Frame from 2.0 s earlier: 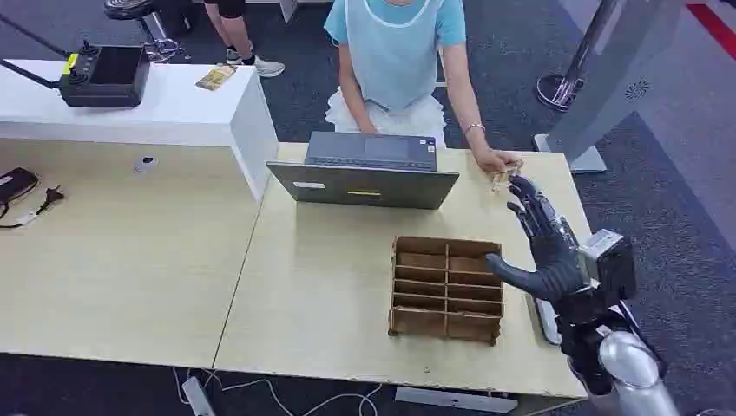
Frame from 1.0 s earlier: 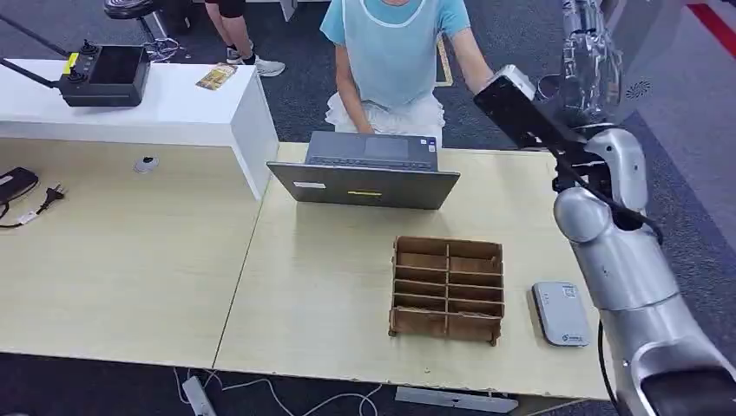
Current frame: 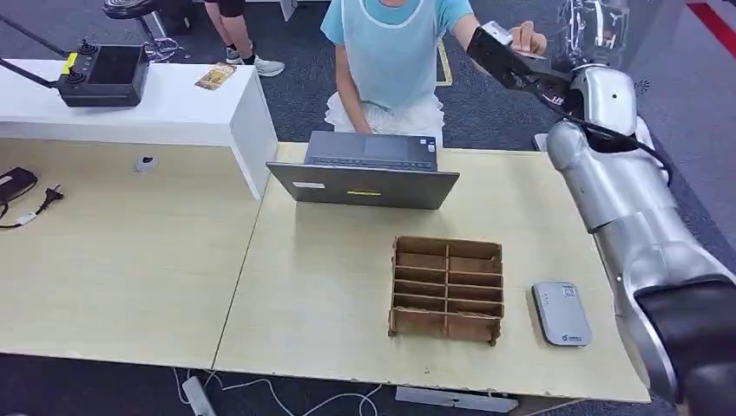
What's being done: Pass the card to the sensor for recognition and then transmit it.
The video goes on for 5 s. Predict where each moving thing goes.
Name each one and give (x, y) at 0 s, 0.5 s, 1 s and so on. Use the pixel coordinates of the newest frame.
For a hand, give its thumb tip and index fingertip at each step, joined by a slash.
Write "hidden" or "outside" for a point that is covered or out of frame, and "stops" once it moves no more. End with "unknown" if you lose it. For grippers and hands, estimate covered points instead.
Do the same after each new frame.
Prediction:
yellow printed card: (529, 53) (541, 30) (545, 27) (554, 19) (553, 17) (584, 12) (625, 18) (651, 73) (672, 140) (685, 201) (665, 235)
black robot hand: (529, 53)/(563, 5) (541, 42)/(556, 10) (547, 38)/(556, 19) (562, 28)/(568, 12) (570, 20)/(574, 6) (610, 12)/(615, 2) (656, 16)/(664, 5) (679, 71)/(690, 59) (697, 138)/(710, 127) (707, 199)/(721, 187) (685, 232)/(696, 220)
human hand on the right: (528, 40)/(541, 46) (536, 22)/(547, 18) (535, 24)/(549, 16) (525, 64)/(535, 69) (502, 121)/(507, 137) (484, 154)/(481, 166) (485, 165)/(480, 178) (487, 167)/(480, 182) stops

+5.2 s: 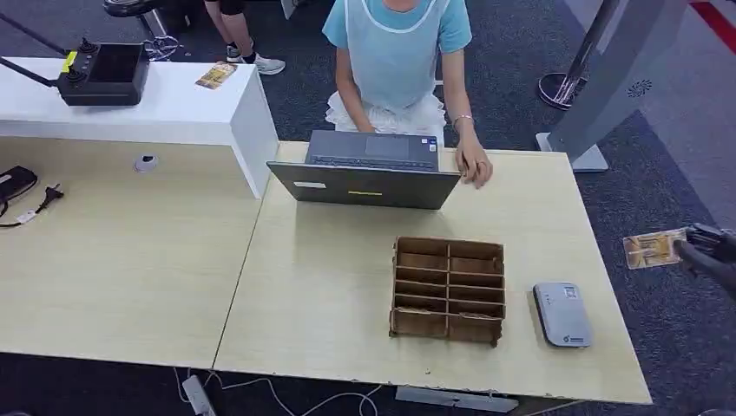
yellow printed card: (657, 248) (632, 277) (613, 290) (598, 297) (586, 302) (575, 307) (570, 308) (568, 305) (585, 261) (597, 219) (590, 190)
black robot hand: (676, 246)/(687, 233) (651, 275)/(659, 263) (630, 288)/(638, 276) (614, 294)/(621, 283) (601, 298)/(608, 286) (589, 301)/(595, 290) (582, 303)/(588, 292) (580, 300)/(585, 290) (599, 257)/(606, 246) (613, 214)/(621, 203) (607, 184)/(617, 172)

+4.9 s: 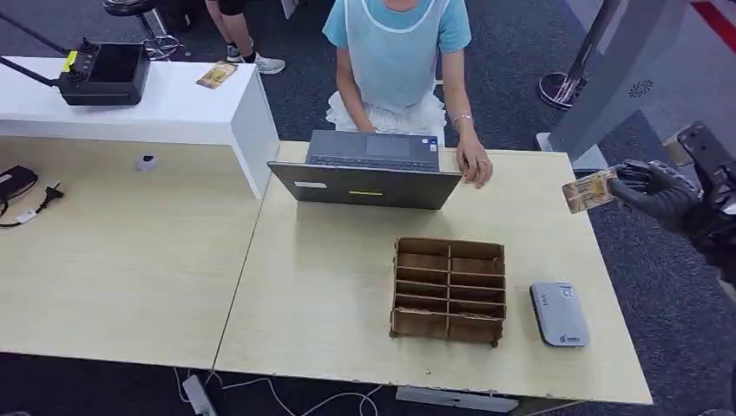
yellow printed card: (591, 190) (587, 191) (551, 115) (523, 81) (500, 74) hidden hidden hidden hidden (480, 142) (477, 140)
black robot hand: (608, 184)/(618, 172) (604, 183)/(613, 171) (565, 111)/(571, 99) (536, 79)/(541, 66) (514, 73)/(518, 60) (484, 71)/(489, 60) (477, 80)/(492, 44) (476, 90)/(503, 25) (481, 79)/(514, 17) (486, 62)/(525, 12) (543, 53)/(567, 35)
human hand on the right: (491, 168)/(481, 186) (491, 168)/(481, 186) (484, 166)/(473, 185) (495, 142)/(481, 161) (516, 104)/(500, 123) (490, 80)/(493, 105) (479, 74)/(486, 97) (475, 72)/(481, 91) (480, 96)/(482, 113) (489, 127)/(485, 142) (492, 135)/(486, 151)

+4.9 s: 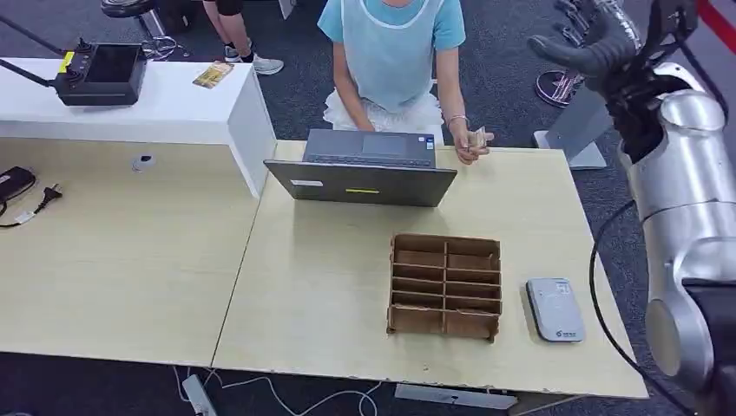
black robot hand: (528, 43)/(557, 25) (605, 97)/(607, 76) (608, 205)/(619, 155) (574, 274)/(613, 205) (562, 298)/(612, 213) (546, 307)/(585, 225) (529, 317)/(553, 239) (516, 328)/(524, 250) (501, 339)/(499, 265) (488, 336)/(482, 264) (479, 326)/(473, 257)

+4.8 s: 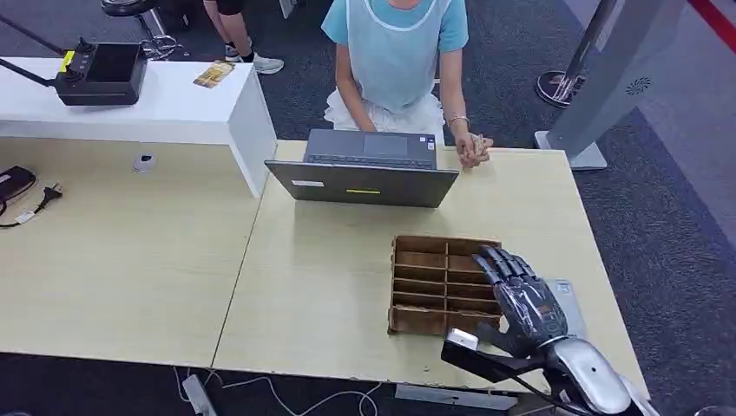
yellow printed card: hidden hidden (476, 302) (476, 302) (475, 302) (472, 302) (470, 302) (473, 303) (473, 300) (490, 290) (487, 282)
black robot hand: (480, 328)/(474, 256) (478, 323)/(472, 257) (477, 317)/(474, 267) (475, 318)/(472, 269) (474, 317)/(471, 271) (473, 313)/(471, 279) (473, 309)/(471, 288) (473, 307)/(470, 294) (474, 305)/(473, 293) (491, 296)/(492, 285) (499, 286)/(498, 276)

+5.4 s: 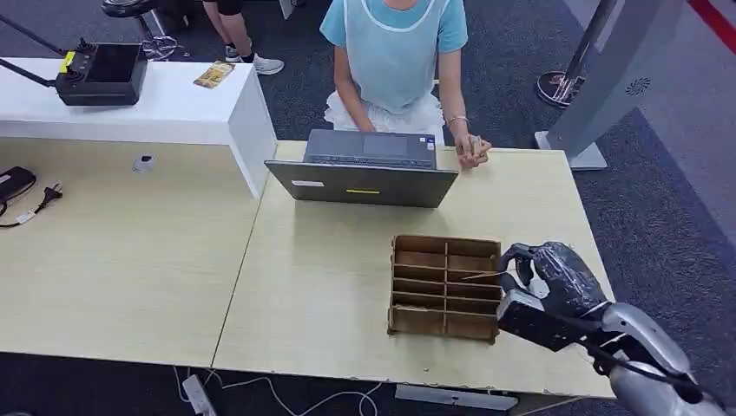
yellow printed card: (477, 145) (477, 145) (477, 145) (477, 145) (479, 142) (487, 117) (496, 82) (497, 74) (497, 64) (497, 53) (496, 53)
yellow printed card: (484, 276) (492, 234) (471, 146) (455, 38) (457, 21) (478, 36) (492, 53) (492, 52) (495, 47) (500, 38) (498, 39)
black robot hand: (505, 278)/(503, 269) (506, 238)/(504, 230) (498, 148)/(495, 139) (481, 34)/(480, 23) (475, 18)/(478, 7) (491, 33)/(496, 22) (502, 55)/(510, 35) (497, 63)/(514, 22) (496, 47)/(520, 11) (499, 14)/(529, 0) (483, 6)/(523, 0)
human hand on the right: (490, 144)/(486, 157) (490, 144)/(486, 157) (490, 144)/(486, 157) (490, 144)/(486, 157) (492, 140)/(489, 154) (509, 116)/(500, 131) (525, 82)/(513, 97) (511, 68)/(512, 83) (504, 59)/(514, 70) (501, 53)/(519, 57) (500, 53)/(519, 57)

